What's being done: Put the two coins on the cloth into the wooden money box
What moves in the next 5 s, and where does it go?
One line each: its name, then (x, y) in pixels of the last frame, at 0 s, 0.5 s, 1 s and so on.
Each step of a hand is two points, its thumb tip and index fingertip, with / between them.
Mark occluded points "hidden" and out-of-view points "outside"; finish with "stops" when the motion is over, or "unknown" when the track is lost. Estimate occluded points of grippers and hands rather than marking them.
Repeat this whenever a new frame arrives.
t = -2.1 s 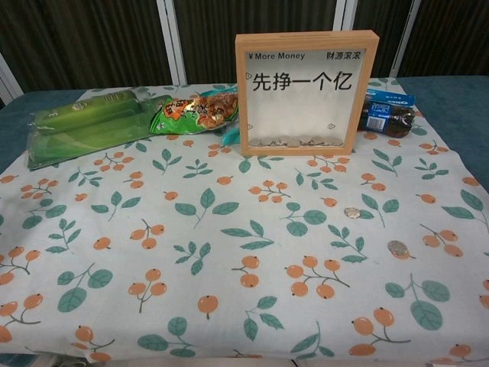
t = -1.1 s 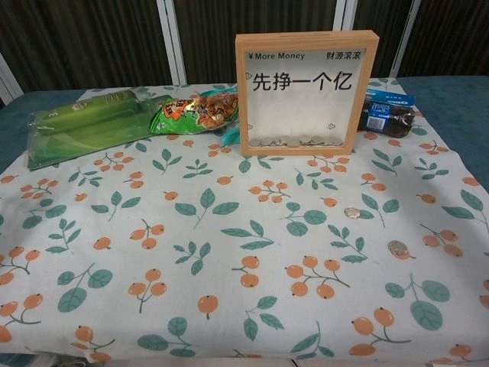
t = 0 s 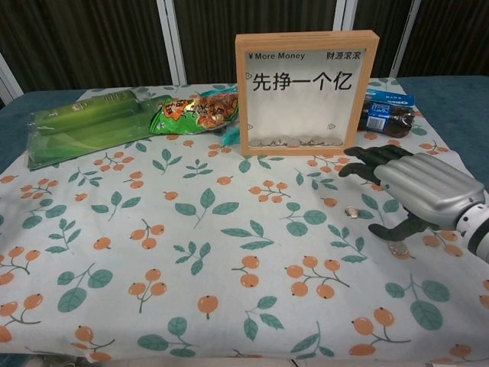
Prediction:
silver coin: (352, 213) (352, 213) (352, 213) (352, 213) (355, 215) (358, 219) (357, 219) (356, 218) (355, 215) (354, 212) (354, 201)
silver five-fingered robot hand: (370, 227)/(340, 174) (366, 231)/(346, 197) (364, 229)/(349, 206) (363, 227)/(348, 210) (362, 226)/(351, 212) (361, 225)/(355, 215) (360, 224)/(355, 216) (359, 223)/(355, 213) (358, 219)/(353, 210) (356, 214)/(351, 209) (355, 201)/(353, 196)

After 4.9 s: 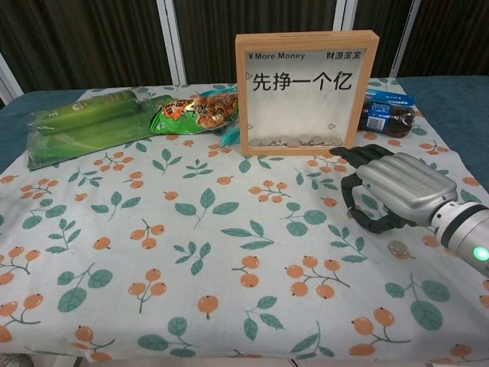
silver coin: (353, 212) (360, 159) hidden hidden (308, 21) (309, 32) (283, 140) stops
silver five-fingered robot hand: (354, 212)/(351, 207) (361, 157)/(359, 152) outside (321, 1)/(315, 0) (309, 23)/(308, 18) (310, 30)/(310, 24) outside (435, 121)/(411, 58) (457, 248)/(402, 156) (441, 271)/(387, 184) (427, 267)/(386, 202)

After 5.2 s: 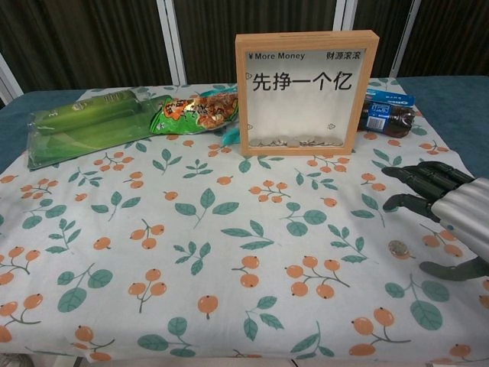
silver coin: (397, 248) (397, 248) (397, 248) (397, 248) (397, 248) (399, 248) (405, 248) (402, 246) (397, 243) (396, 237) (395, 173)
silver five-fingered robot hand: (421, 265)/(385, 209) (416, 262)/(393, 226) (412, 258)/(397, 235) (411, 259)/(395, 238) (410, 258)/(394, 241) (409, 256)/(396, 244) (408, 252)/(402, 241) (403, 248)/(398, 239) (397, 244)/(393, 237) (395, 237)/(395, 233) (397, 173)/(395, 168)

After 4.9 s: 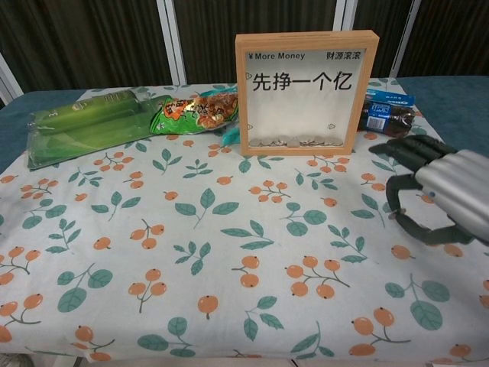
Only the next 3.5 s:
silver coin: (397, 214) (391, 8) hidden (293, 14) (303, 23) (303, 50) (287, 135) (287, 136)
silver five-fingered robot hand: (397, 215)/(396, 209) (395, 8)/(392, 1) outside (296, 15)/(295, 8) (305, 22)/(303, 16) (311, 25)/(309, 18) (324, 11)/(319, 0) outside

